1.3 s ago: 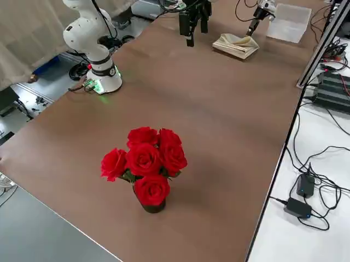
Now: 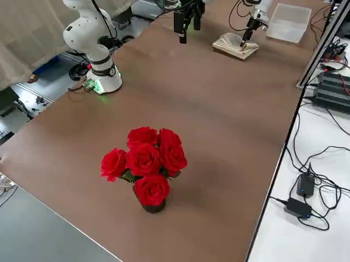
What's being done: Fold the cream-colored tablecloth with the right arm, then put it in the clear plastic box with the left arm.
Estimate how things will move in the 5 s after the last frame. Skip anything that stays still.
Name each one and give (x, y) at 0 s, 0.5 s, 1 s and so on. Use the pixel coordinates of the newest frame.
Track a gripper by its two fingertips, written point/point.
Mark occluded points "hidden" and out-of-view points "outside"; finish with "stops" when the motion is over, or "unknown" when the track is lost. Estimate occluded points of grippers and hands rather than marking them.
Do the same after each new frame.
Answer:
cream-colored tablecloth: (236, 46) (238, 43) (240, 39) (243, 33) (252, 17) (261, 8) (269, 6) (278, 4) (282, 6) (286, 9) (290, 12)
robot's left gripper: (242, 45)/(243, 45) (243, 45)/(244, 45) (245, 41)/(245, 41) (251, 28)/(251, 29) (260, 8)/(260, 9) outside outside outside outside outside (298, 4)/(300, 4)

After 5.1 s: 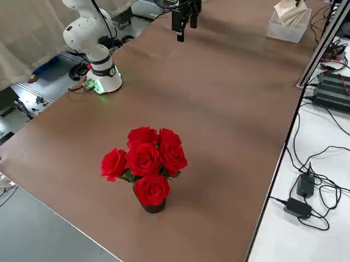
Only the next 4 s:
robot's left gripper: (297, 5)/(299, 4) (299, 10)/(301, 10) (299, 13)/(305, 12) (297, 2)/outside outside outside outside outside outside

